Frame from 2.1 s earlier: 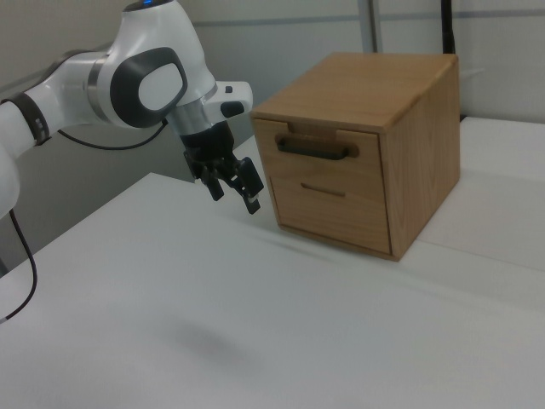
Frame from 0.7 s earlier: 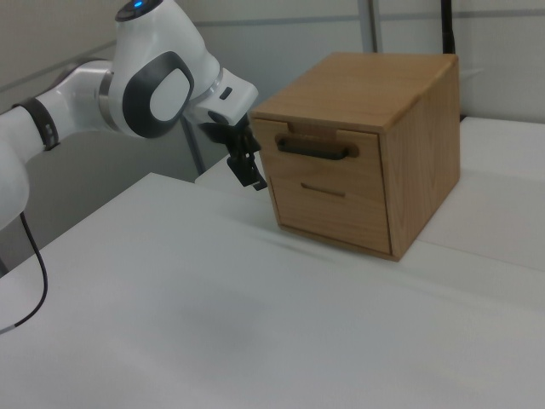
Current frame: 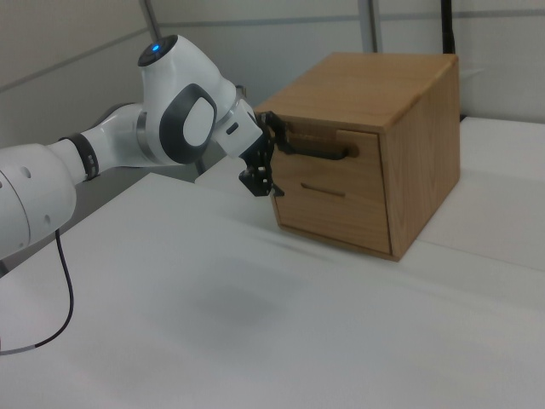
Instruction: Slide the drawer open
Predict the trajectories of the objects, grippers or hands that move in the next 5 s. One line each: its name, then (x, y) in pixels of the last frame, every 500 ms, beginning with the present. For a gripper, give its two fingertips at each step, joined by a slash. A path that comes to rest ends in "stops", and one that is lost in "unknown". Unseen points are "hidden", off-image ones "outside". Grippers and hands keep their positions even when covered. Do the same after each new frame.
wooden drawer with black handle: (342, 140) (342, 140) (342, 140) (342, 140) (340, 143) (337, 146) (329, 154) (320, 163) (310, 172) (299, 182) (288, 193)
gripper: (281, 194)/(292, 155) (301, 184)/(307, 144) (311, 181)/(314, 144) (307, 170)/(309, 153) (306, 169)/(307, 167) (302, 170)/(303, 168) (284, 177)/(285, 175) (270, 189)/(271, 186) (257, 200)/(257, 198) (243, 212)/(243, 210) (224, 226)/(225, 223)

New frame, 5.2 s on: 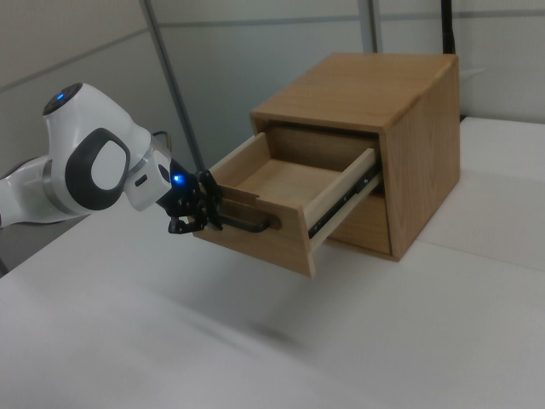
gripper: (220, 228)/(221, 225) (197, 236)/(207, 215) (175, 234)/(193, 193) (169, 237)/(176, 200) (173, 228)/(156, 203) (195, 234)/(163, 218) (198, 234)/(166, 219) (198, 236)/(165, 221) (200, 236)/(167, 220) (200, 229)/(167, 213) (200, 229)/(167, 213)

